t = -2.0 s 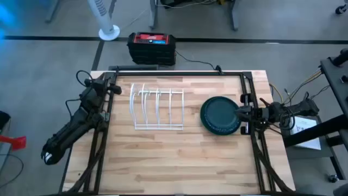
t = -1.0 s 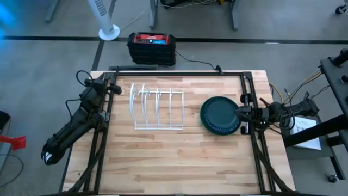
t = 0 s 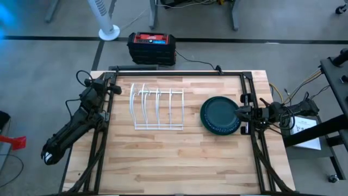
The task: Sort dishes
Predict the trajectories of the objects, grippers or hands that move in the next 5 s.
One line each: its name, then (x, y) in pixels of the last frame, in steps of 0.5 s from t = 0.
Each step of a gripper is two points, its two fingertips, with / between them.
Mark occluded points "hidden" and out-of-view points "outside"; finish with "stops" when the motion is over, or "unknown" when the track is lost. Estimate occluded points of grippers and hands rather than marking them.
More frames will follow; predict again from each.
robot's left gripper: (105, 73)/(113, 75) (105, 73)/(113, 75) (105, 73)/(113, 75) (105, 73)/(113, 75) (105, 73)/(113, 75) (105, 73)/(113, 75) (105, 73)/(113, 75) (107, 73)/(114, 74) (109, 69)/(114, 77) (113, 64)/(116, 74) (132, 54)/(132, 61)
robot's right gripper: (234, 112)/(234, 112) (234, 112)/(234, 112) (234, 112)/(234, 112) (234, 112)/(234, 112) (234, 112)/(234, 112) (234, 112)/(234, 112) (234, 112)/(234, 112) (235, 112)/(235, 112) (234, 92)/(234, 92) stops

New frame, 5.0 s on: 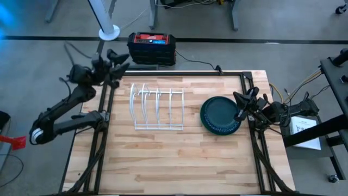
dark teal plate: (222, 112) (222, 112) (222, 112) (222, 112) (222, 112) (222, 112) (222, 112) (222, 110) (216, 99) (206, 89) (189, 93)
robot's left gripper: (132, 54)/(132, 61) (144, 61)/(146, 69) (148, 80)/(151, 88) (152, 85)/(156, 94) (153, 89)/(157, 98) (152, 91)/(156, 100) (152, 91)/(156, 100) (152, 91)/(156, 100) (144, 79)/(150, 88) (136, 70)/(143, 78) (129, 65)/(137, 73)
robot's right gripper: (233, 93)/(233, 93) (232, 88)/(232, 88) (234, 92)/(234, 92) (223, 107)/(223, 107) (217, 124)/(218, 122) (216, 129)/(217, 125) (217, 127)/(217, 126) (217, 122)/(217, 122) (214, 108)/(214, 108) (205, 104)/(205, 104) (182, 111)/(182, 111)

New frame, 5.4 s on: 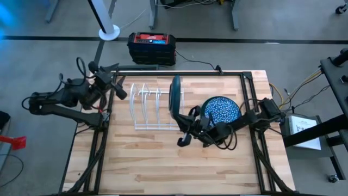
dark teal plate: (175, 96) (176, 95) (175, 97) (175, 101) (176, 104) (177, 107) stops
robot's left gripper: (119, 64)/(127, 72) (121, 66)/(129, 74) (122, 68)/(129, 76) (124, 70)/(131, 78) (129, 72)/(136, 80) stops
robot's right gripper: (173, 113)/(173, 113) (173, 109)/(173, 109) (173, 110)/(173, 110) (171, 112)/(171, 112) (171, 115)/(171, 115) (172, 116)/(172, 116) (173, 117)/(173, 116) (172, 117)/(174, 116) (170, 119)/(174, 116) stops

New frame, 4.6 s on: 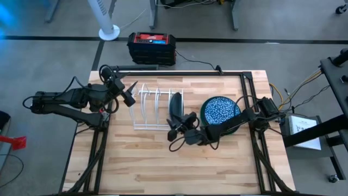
robot's left gripper: (130, 73)/(137, 81) (130, 73)/(137, 81) (133, 77)/(139, 85) (138, 85)/(142, 94) (148, 88)/(152, 97) (168, 86)/(172, 95) (175, 84)/(180, 93) (173, 84)/(178, 92) (183, 92)/(187, 101) (198, 101)/(202, 109) (201, 106)/(204, 115)
robot's right gripper: (166, 120)/(172, 115) (168, 121)/(174, 116) (174, 128)/(180, 123) (199, 125)/(206, 121) (220, 115)/(226, 112) (225, 112)/(231, 110) (218, 125)/(222, 120) (217, 129)/(219, 123) (224, 123)/(227, 118) (233, 112)/(237, 110) (222, 126)/(224, 122)

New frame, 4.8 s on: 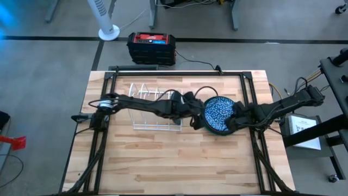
robot's left gripper: (202, 105)/(205, 113) (200, 109)/(203, 117) (201, 105)/(204, 113) (201, 103)/(204, 110) (201, 103)/(205, 110) (209, 110)/(213, 118) (211, 114)/(212, 122) (209, 113)/(211, 122) (209, 111)/(211, 119) stops
robot's right gripper: (229, 118)/(232, 115) (224, 124)/(227, 120) (229, 120)/(233, 117) (230, 114)/(233, 113) (230, 115)/(231, 114) (230, 115)/(231, 115) (225, 121)/(225, 121) (219, 125)/(219, 125) (217, 128)/(217, 128) (216, 134)/(216, 132) (214, 136)/(216, 130)

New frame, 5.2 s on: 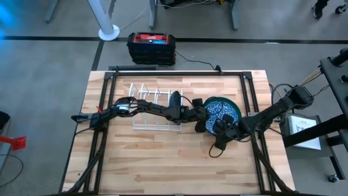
robot's right gripper: (214, 135)/(216, 130) (215, 130)/(215, 130) (216, 128)/(216, 128) (233, 119)/(233, 119) (231, 119)/(233, 118) (231, 125)/(237, 124) (229, 124)/(235, 123) (225, 122)/(231, 121) stops

